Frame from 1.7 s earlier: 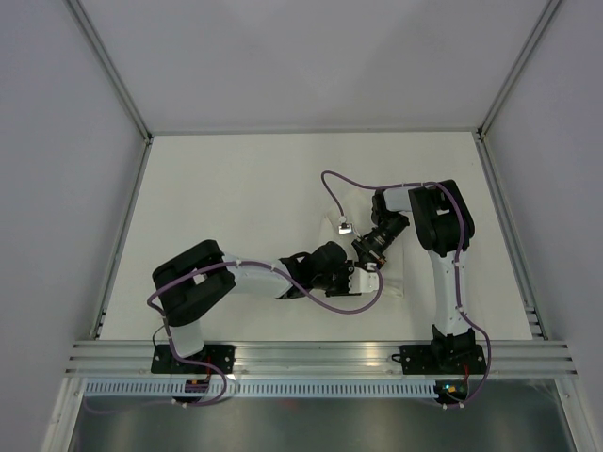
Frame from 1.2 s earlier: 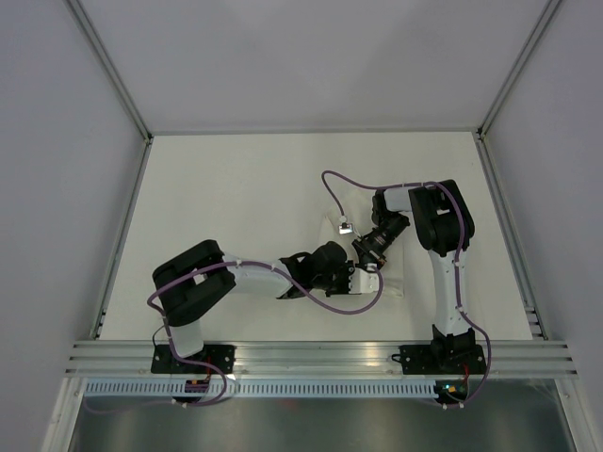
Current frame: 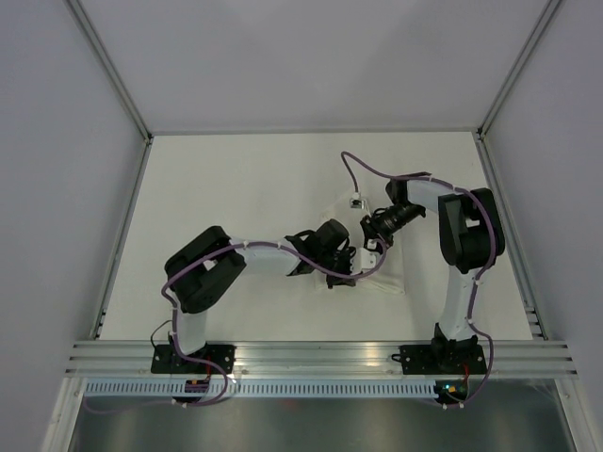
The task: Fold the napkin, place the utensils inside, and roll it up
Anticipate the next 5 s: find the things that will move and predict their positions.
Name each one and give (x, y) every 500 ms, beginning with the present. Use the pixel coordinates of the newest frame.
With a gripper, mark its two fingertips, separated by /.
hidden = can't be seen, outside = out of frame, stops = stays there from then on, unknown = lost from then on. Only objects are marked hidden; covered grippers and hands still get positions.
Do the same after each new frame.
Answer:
robot's right gripper: (362, 261)/(363, 259) (382, 240)/(385, 237) (392, 243)/(397, 236) (377, 269)/(379, 258) (376, 289)/(376, 277) (361, 290)/(360, 279) (361, 286)/(362, 275) (360, 286)/(360, 274) (355, 284)/(355, 269) (360, 288)/(359, 272) (358, 281)/(357, 266)

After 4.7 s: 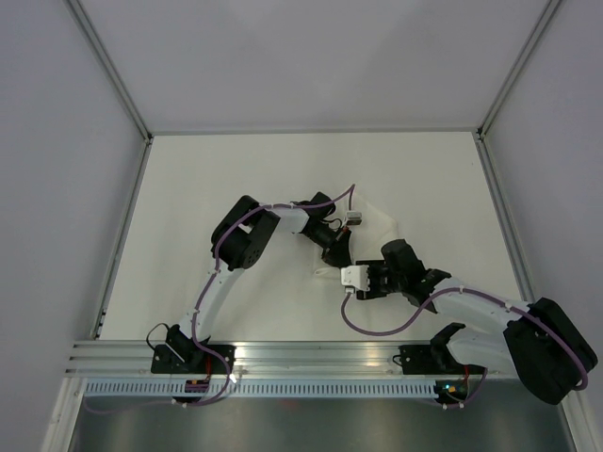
robot's left gripper: (352, 275)/(352, 275) (352, 275)/(352, 275) (350, 272)/(350, 272) (345, 267)/(346, 266) (315, 228)/(316, 226) (320, 208)/(322, 209) (347, 248)/(349, 252) (356, 264)/(357, 270) (358, 274)/(359, 279) (360, 272)/(361, 279) (360, 269)/(362, 275)
robot's right gripper: (361, 285)/(360, 269) (357, 277)/(356, 266) (354, 269)/(354, 267) (354, 270)/(354, 268) (355, 268)/(354, 267) (358, 274)/(358, 273) (362, 279)/(361, 278) stops

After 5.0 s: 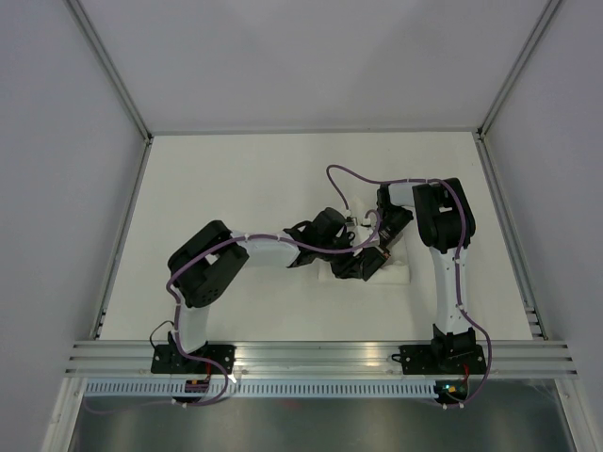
robot's right gripper: (363, 279)/(363, 278) (363, 279)/(363, 278) (365, 274)/(365, 272) (369, 260)/(369, 256) (390, 229)/(393, 224) (413, 216)/(418, 211) (406, 243)/(414, 230) (384, 270)/(387, 253) (373, 281)/(375, 265) (371, 279)/(372, 264) (369, 274)/(369, 263)

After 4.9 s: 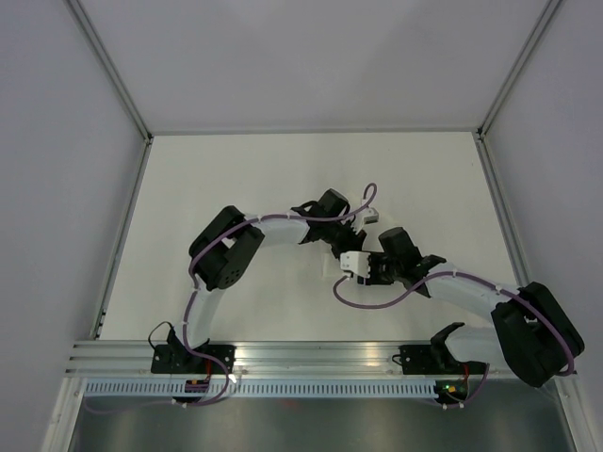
white cloth napkin: (365, 242) (363, 241) (361, 240) (361, 244) (360, 251) (366, 260) (371, 265) (373, 266) stops
robot's left gripper: (362, 266)/(363, 267) (359, 264)/(360, 265) (357, 263)/(359, 265) (341, 244)/(343, 245) (300, 201)/(304, 202) (317, 213)/(323, 219) (360, 267)/(362, 277) (367, 287)/(368, 297) (370, 292)/(371, 303) (373, 292)/(374, 301) (371, 286)/(373, 297)
robot's right gripper: (369, 274)/(370, 263) (367, 271)/(367, 267) (366, 272)/(366, 268) (367, 276)/(366, 272) (367, 281)/(366, 278) (370, 290)/(369, 288) (373, 297)/(372, 295) (373, 296)/(373, 295) stops

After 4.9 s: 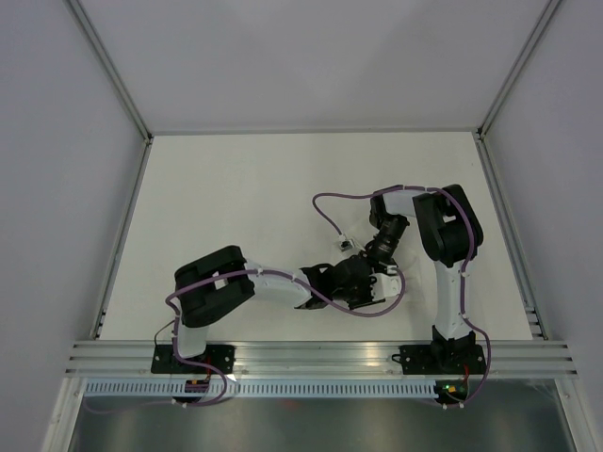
robot's left gripper: (373, 289)/(375, 299) (373, 289)/(374, 298) (376, 293)/(376, 298) (375, 290)/(375, 293) (378, 306)/(378, 309) (373, 298)/(373, 300) (369, 293)/(371, 294) stops
robot's right gripper: (377, 296)/(377, 295) (378, 296)/(377, 295) (381, 297)/(380, 295) (377, 284)/(378, 281) (375, 246)/(380, 240) (417, 206)/(425, 202) (427, 206)/(436, 199) (398, 267)/(401, 252) (386, 291)/(385, 278) (376, 287)/(376, 277) (375, 284)/(375, 280)

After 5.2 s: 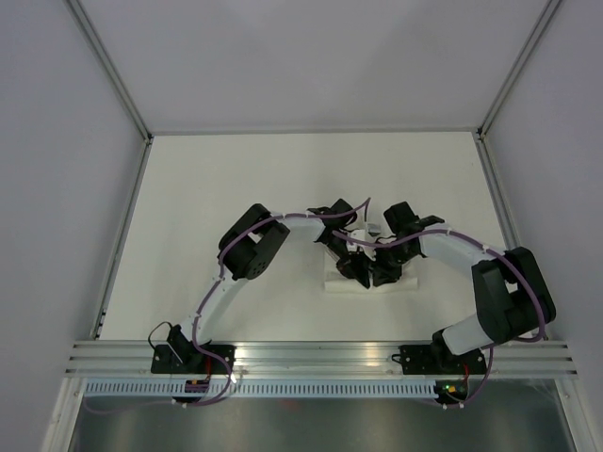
white cloth napkin: (368, 263) (368, 260) (373, 261) (380, 263) (381, 263) stops
robot's left gripper: (366, 287)/(368, 287) (362, 276)/(363, 275) (357, 250)/(359, 249) (358, 245)/(363, 249) (358, 262)/(363, 274) (373, 264)/(377, 290) (384, 274)/(384, 294) (386, 278)/(385, 294) (386, 271)/(385, 288) (360, 254)/(363, 270) (345, 228)/(355, 241)
robot's right gripper: (374, 283)/(374, 279) (371, 276)/(371, 273) (379, 276)/(379, 274) (380, 276)/(381, 275) (381, 276)/(382, 275) stops

